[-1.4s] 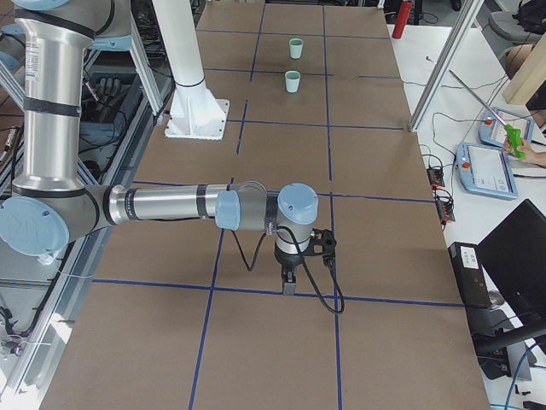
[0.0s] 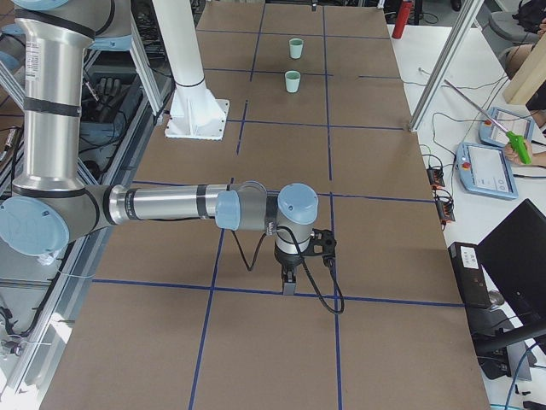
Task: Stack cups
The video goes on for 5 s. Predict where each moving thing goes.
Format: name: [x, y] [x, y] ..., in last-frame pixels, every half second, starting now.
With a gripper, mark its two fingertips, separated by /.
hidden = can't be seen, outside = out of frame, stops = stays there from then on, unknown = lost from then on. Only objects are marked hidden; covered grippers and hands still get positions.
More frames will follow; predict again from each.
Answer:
pale green cup: [296, 49] [296, 49] [296, 49] [296, 49] [296, 46] [296, 41] [296, 46] [295, 53] [294, 60] [294, 67] [294, 74]
right gripper: [314, 11]/[314, 9] [301, 32]/[301, 29] [297, 38]/[297, 35] [295, 42]/[295, 40] [294, 42]/[294, 39] [295, 37]/[295, 34] [295, 42]/[295, 39] [294, 48]/[294, 46] [294, 54]/[294, 52] [294, 57]/[294, 55] [294, 61]/[294, 57]

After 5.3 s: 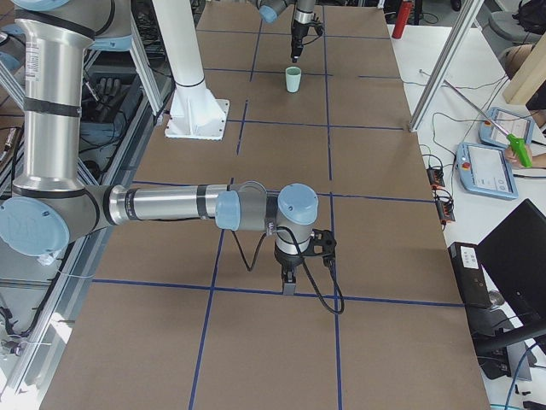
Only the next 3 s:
right gripper: [294, 62]/[294, 59] [304, 49]/[304, 46] [313, 35]/[313, 32] [319, 26]/[320, 23] outside outside outside

